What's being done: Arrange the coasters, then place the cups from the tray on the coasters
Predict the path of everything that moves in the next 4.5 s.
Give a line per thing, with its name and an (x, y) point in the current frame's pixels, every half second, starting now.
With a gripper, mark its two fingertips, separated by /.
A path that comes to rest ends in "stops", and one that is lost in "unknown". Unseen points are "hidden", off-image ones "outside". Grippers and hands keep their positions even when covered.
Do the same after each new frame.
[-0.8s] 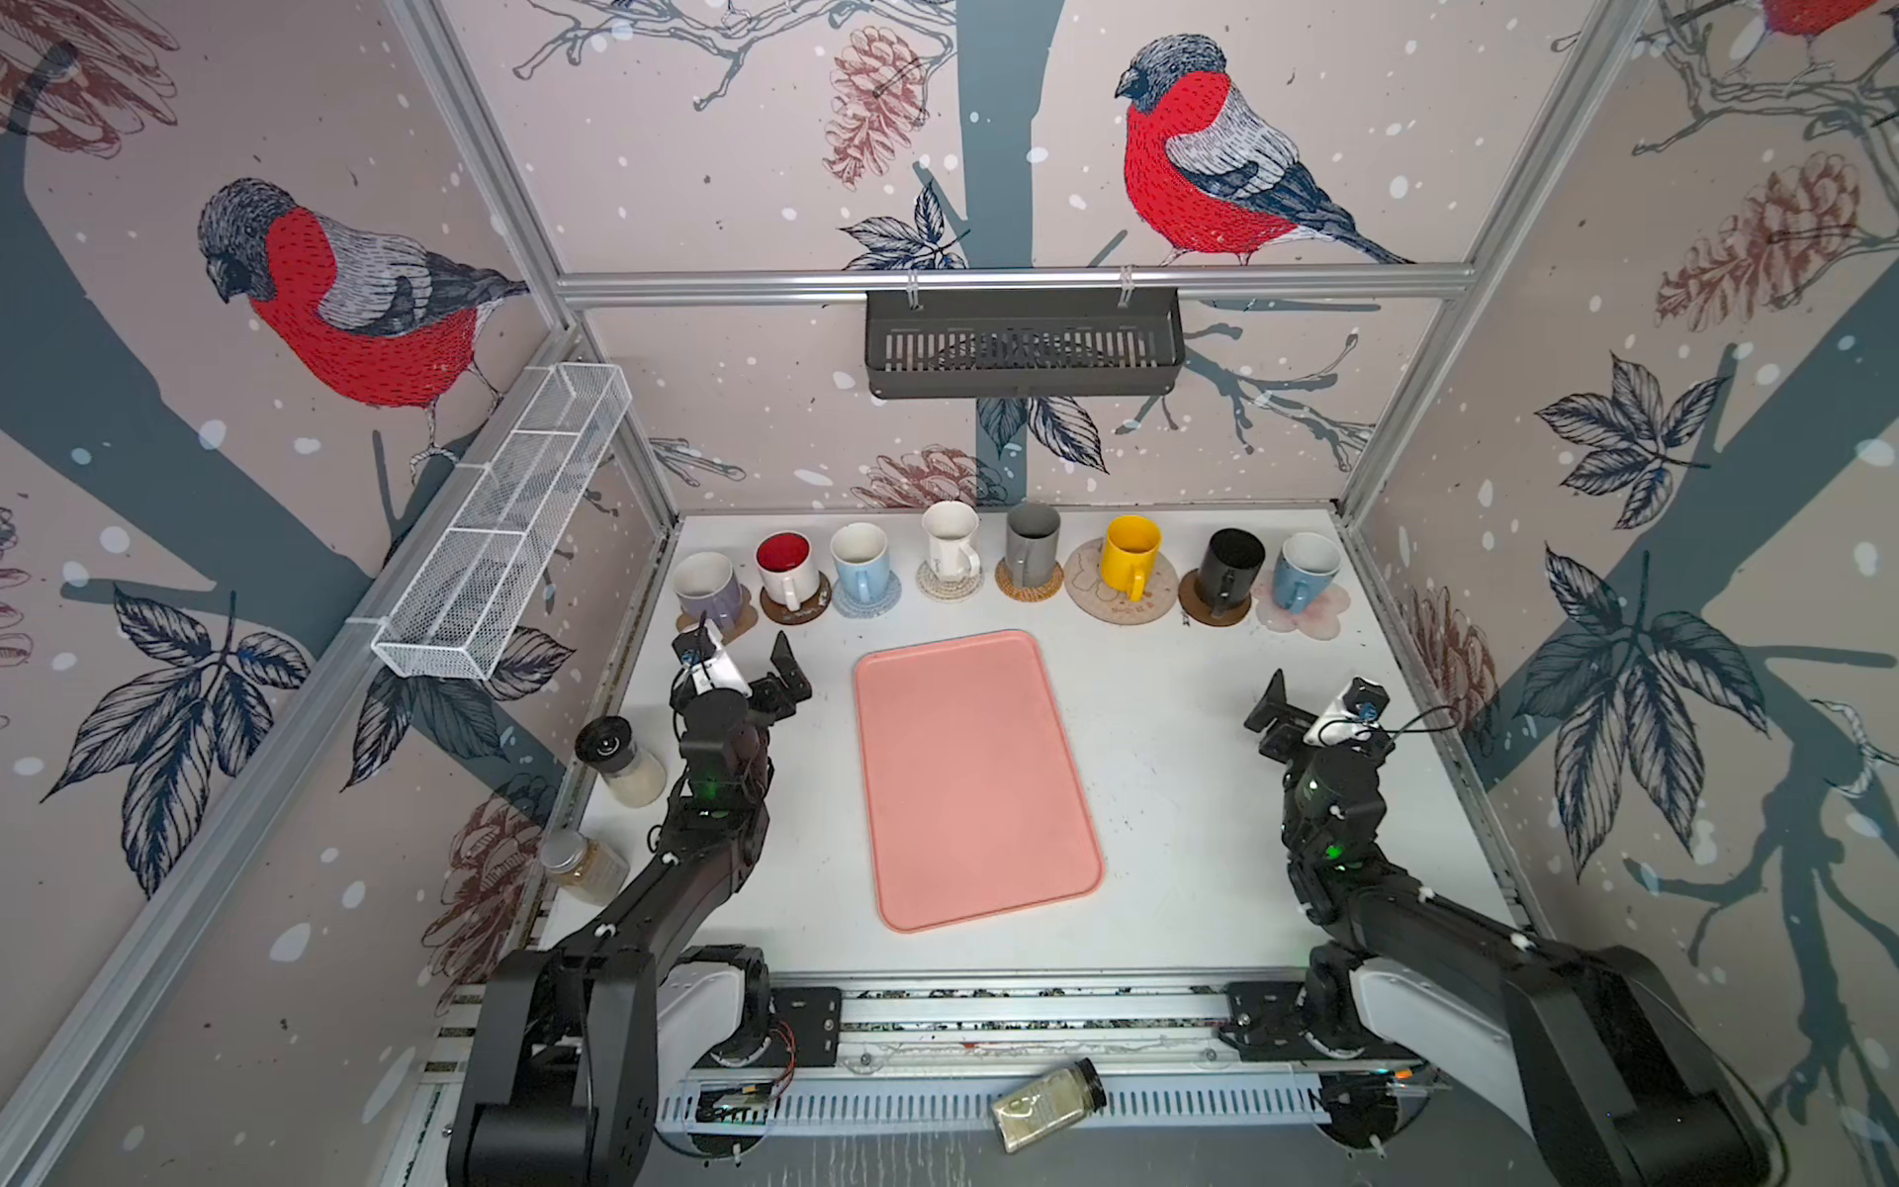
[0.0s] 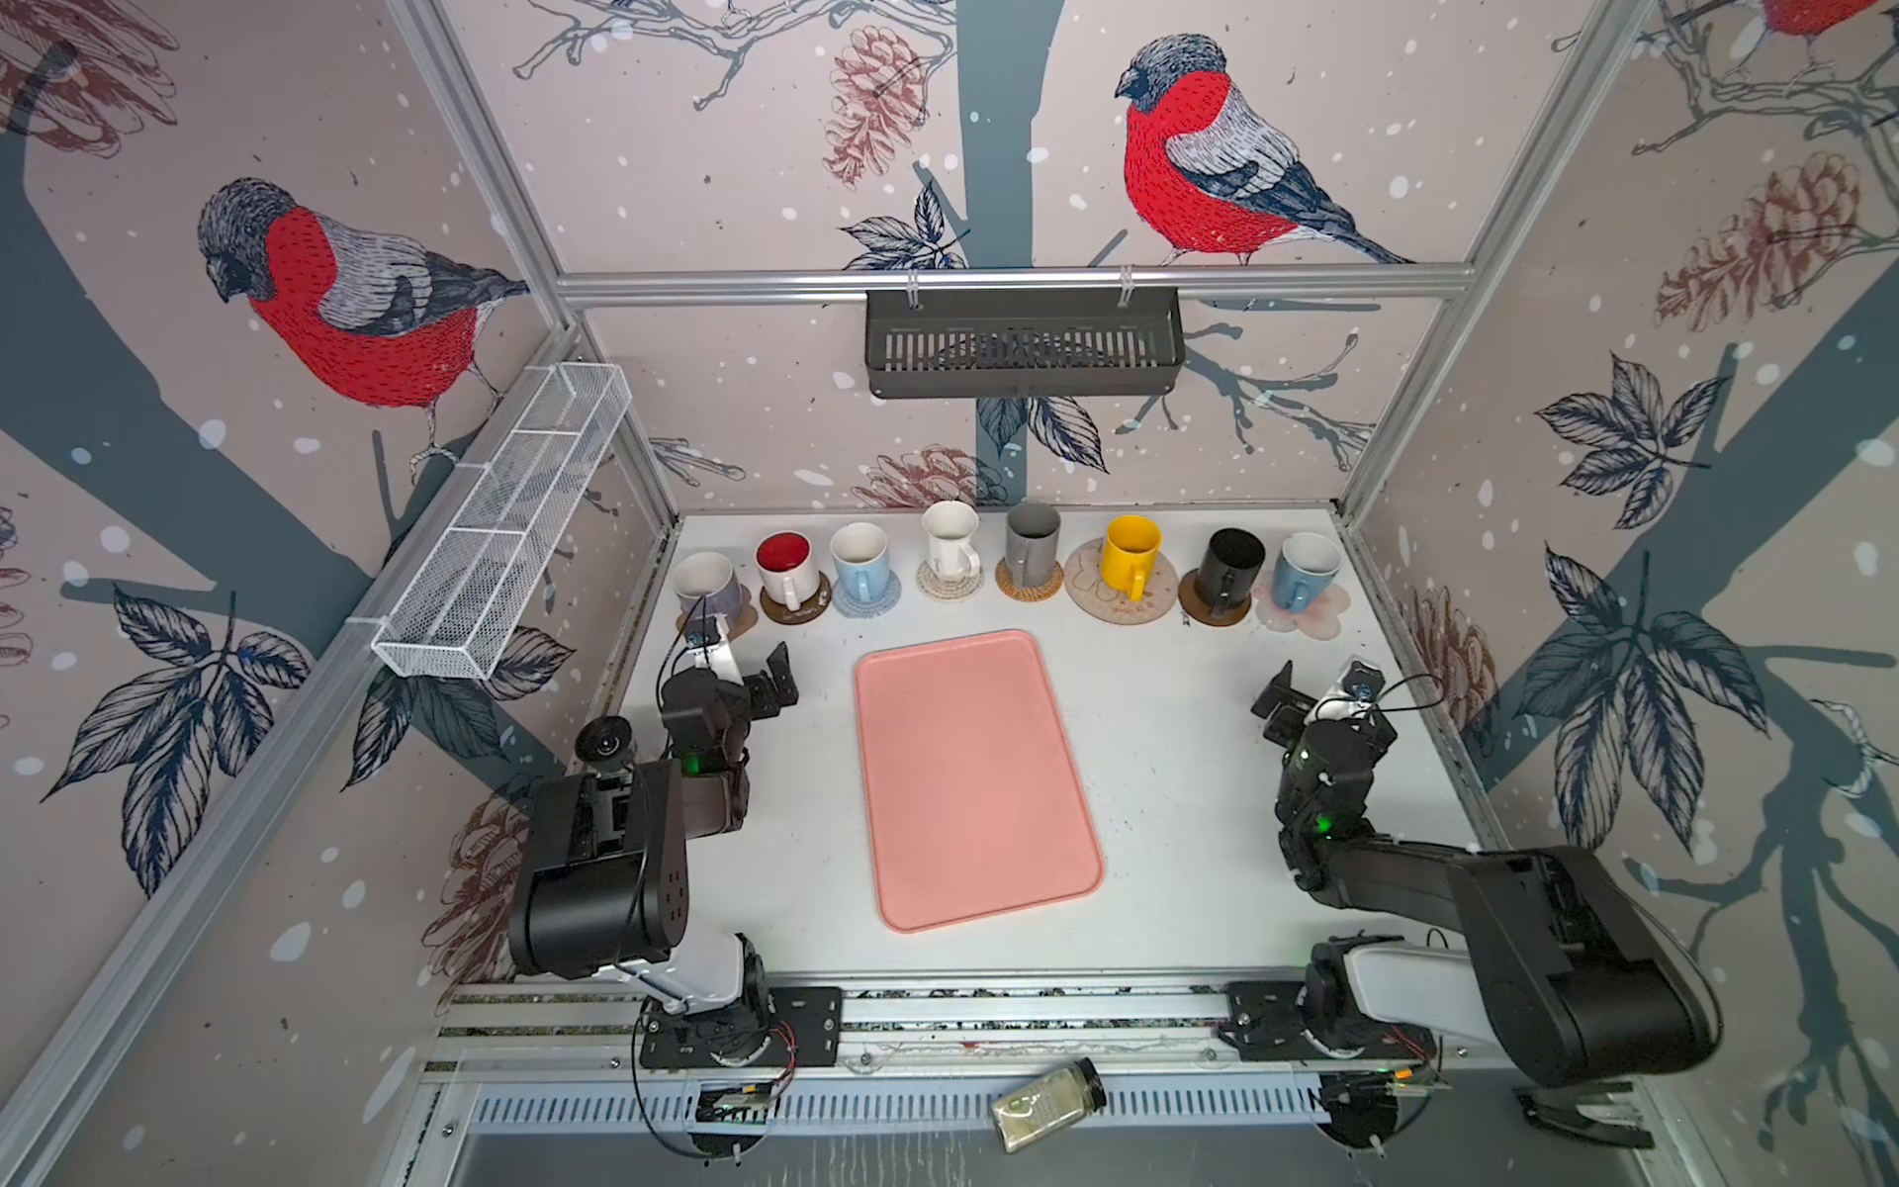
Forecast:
robot's left gripper: (718, 659)/(785, 647) (738, 691)/(810, 687) (739, 685)/(813, 685) (745, 658)/(818, 659) stops

